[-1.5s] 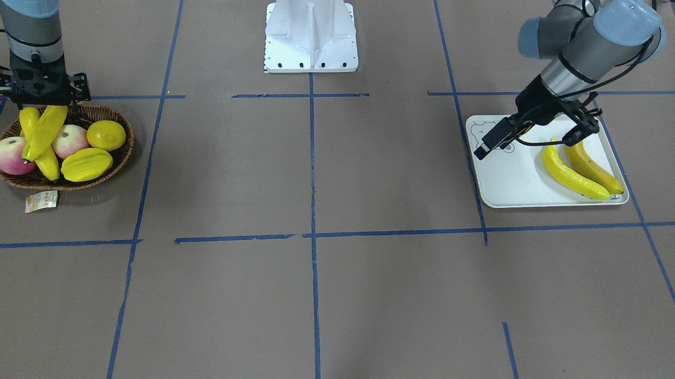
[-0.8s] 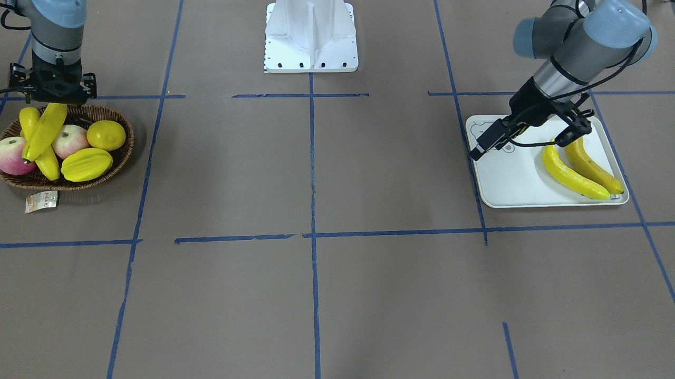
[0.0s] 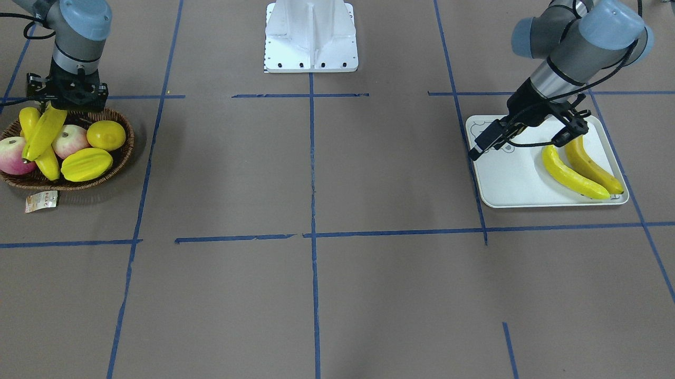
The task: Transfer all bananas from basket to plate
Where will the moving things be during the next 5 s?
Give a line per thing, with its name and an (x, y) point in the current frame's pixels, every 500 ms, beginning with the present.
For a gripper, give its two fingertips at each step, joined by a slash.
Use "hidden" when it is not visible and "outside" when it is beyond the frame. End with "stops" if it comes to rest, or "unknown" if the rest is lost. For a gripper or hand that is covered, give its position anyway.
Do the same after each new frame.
slim yellow banana: (44, 132) (44, 132) (44, 133) (41, 133) (52, 132) (89, 127) (126, 122) (168, 122) (212, 126) (256, 130) (289, 128)
robot's left gripper: (493, 148)/(471, 158) (492, 149)/(470, 159) (491, 149)/(470, 159) (491, 149)/(469, 158) (491, 149)/(469, 158) (489, 149)/(467, 158) (481, 145)/(459, 154) (470, 138)/(440, 143) (431, 132)/(397, 133) (407, 131)/(372, 125) (391, 146)/(358, 137)
robot's right gripper: (83, 112)/(44, 108) (70, 112)/(32, 108) (64, 112)/(32, 108) (50, 110)/(31, 108) (47, 107)/(26, 104) (83, 104)/(62, 102) (133, 99)/(113, 100) (180, 99)/(162, 102) (231, 119)/(215, 124) (268, 115)/(254, 123) (303, 106)/(291, 114)

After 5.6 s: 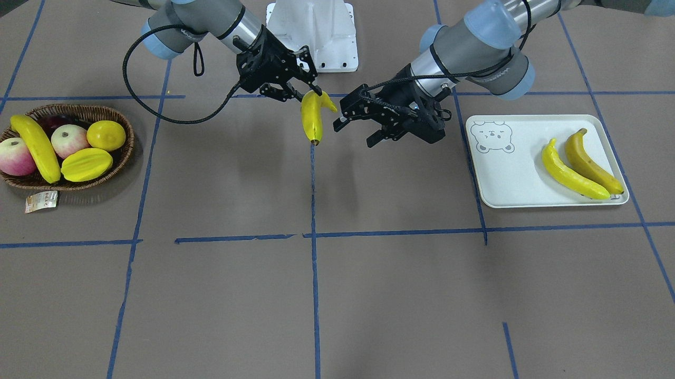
slim yellow banana: (313, 115) (314, 114) (314, 114) (314, 114) (315, 113) (322, 114) (347, 121) (371, 129) (401, 135) (462, 140) (514, 146)
robot's left gripper: (366, 144)/(335, 129) (333, 129)/(303, 113) (325, 128)/(295, 113) (313, 128)/(300, 122) (312, 127)/(301, 121) (314, 127)/(303, 122) (339, 145)/(328, 141) (373, 158)/(361, 157) (411, 136)/(398, 137) (465, 143)/(456, 150) (534, 161)/(528, 171)
robot's right gripper: (321, 95)/(309, 104) (322, 95)/(310, 104) (323, 93)/(311, 102) (323, 93)/(311, 102) (324, 92)/(313, 101) (332, 83)/(305, 103) (325, 89)/(295, 109) (309, 87)/(276, 102) (282, 84)/(244, 94) (246, 100)/(205, 107) (209, 104)/(167, 112)

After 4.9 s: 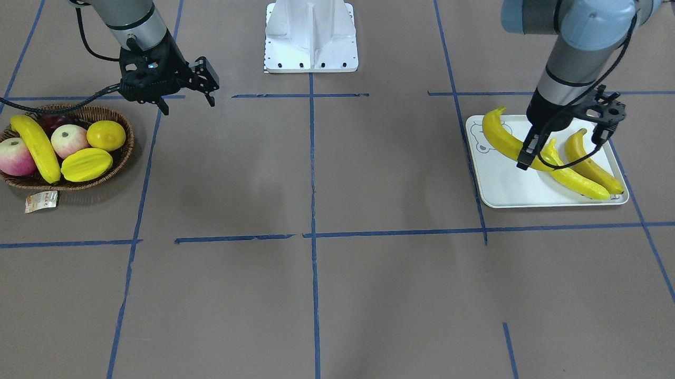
slim yellow banana: (512, 143) (527, 157) (543, 171) (548, 176) stops
robot's left gripper: (524, 157)/(519, 167) (552, 178)/(548, 188) (562, 187)/(559, 196) (579, 179)/(572, 199) (595, 164)/(582, 187) (555, 144)/(531, 157) (508, 126)/(478, 134) (496, 124)/(466, 130) stops
robot's right gripper: (213, 105)/(171, 113) (204, 102)/(161, 111) (203, 102)/(161, 110) (202, 101)/(160, 110) (187, 104)/(144, 112) (136, 104)/(90, 115) (72, 97)/(23, 110) (36, 105)/outside (40, 108)/outside (43, 113)/(1, 126) (45, 119)/(11, 131)

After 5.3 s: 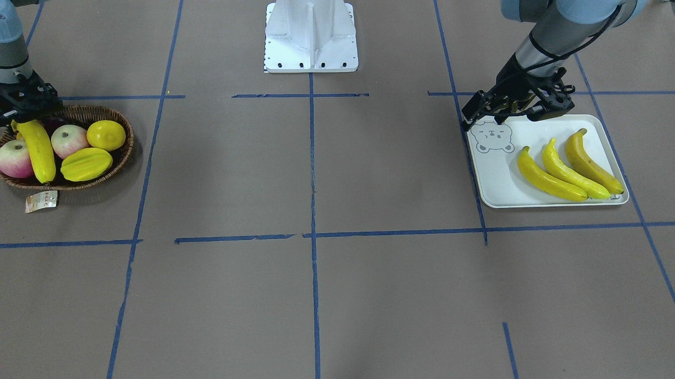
large yellow banana: (37, 148) (35, 150) (33, 149) (34, 146) (47, 141) (59, 137) (114, 142) (177, 140) (244, 132) (290, 119) (306, 113)
robot's left gripper: (495, 123)/(465, 129) (495, 123)/(465, 129) (495, 123)/(464, 129) (494, 122)/(464, 128) (491, 121)/(461, 127) (477, 119)/(447, 123) (465, 118)/(434, 121) (438, 123)/(405, 121) (413, 125)/(378, 119) (385, 136)/(352, 131) (348, 137)/(316, 132)
robot's right gripper: (44, 121)/(13, 132) (42, 122)/(12, 132) (35, 125)/(16, 131) (37, 121)/(18, 127) (51, 111)/(32, 119) (78, 108)/(59, 118) (130, 111)/(112, 121) (213, 111)/(196, 121) (281, 99)/(264, 108) (314, 92)/(299, 102) (326, 86)/(311, 96)

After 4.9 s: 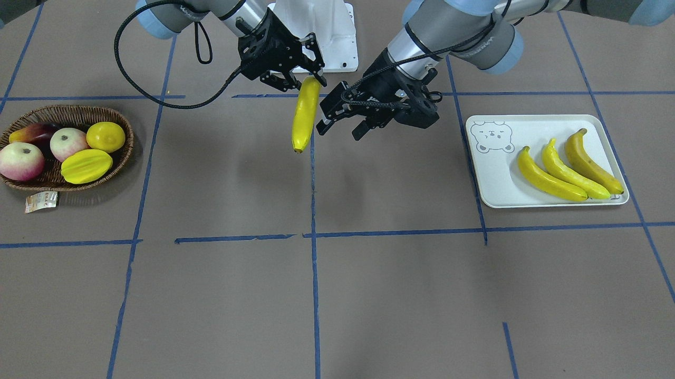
large yellow banana: (306, 114) (308, 112) (309, 111) (309, 111) (309, 110) (309, 110) (311, 110) (341, 117) (377, 125) (421, 130) (476, 132)
robot's left gripper: (354, 138)/(321, 133) (331, 130)/(299, 126) (321, 129)/(293, 125) (315, 127)/(290, 124) (309, 128)/(293, 126) (311, 127)/(295, 124) (315, 129)/(300, 127) (336, 141)/(322, 141) (374, 154)/(360, 157) (428, 143)/(413, 150) (501, 145)/(489, 157)
robot's right gripper: (326, 86)/(310, 96) (329, 82)/(314, 92) (330, 81)/(315, 91) (330, 81)/(315, 91) (330, 80)/(315, 90) (334, 75)/(310, 92) (335, 72)/(303, 94) (329, 77)/(296, 98) (314, 84)/(279, 100) (284, 102)/(246, 111) (248, 113)/(207, 121)

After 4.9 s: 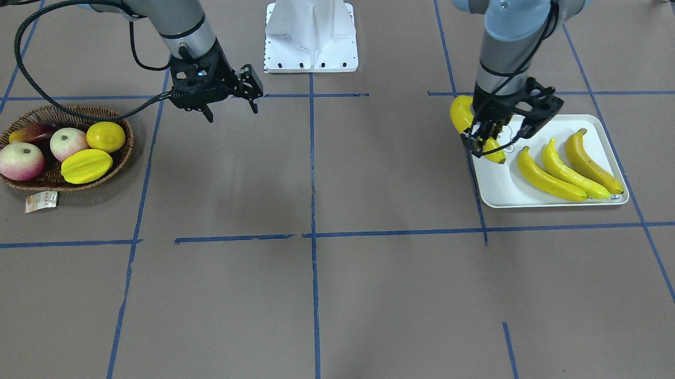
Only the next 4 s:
large yellow banana: (472, 128) (490, 148) (508, 168) (524, 183) (535, 194) stops
robot's left gripper: (488, 144)/(476, 155) (528, 154)/(522, 168) (529, 179)/(526, 192) (550, 188)/(545, 200) (569, 180)/(558, 201) (595, 162)/(573, 185) (637, 149)/(601, 162) outside/(658, 135) outside
robot's right gripper: (255, 112)/(214, 120) (227, 116)/(186, 125) (224, 115)/(182, 125) (224, 114)/(182, 124) (224, 115)/(182, 124) (211, 117)/(168, 126) (150, 122)/(101, 133) (52, 119)/outside outside

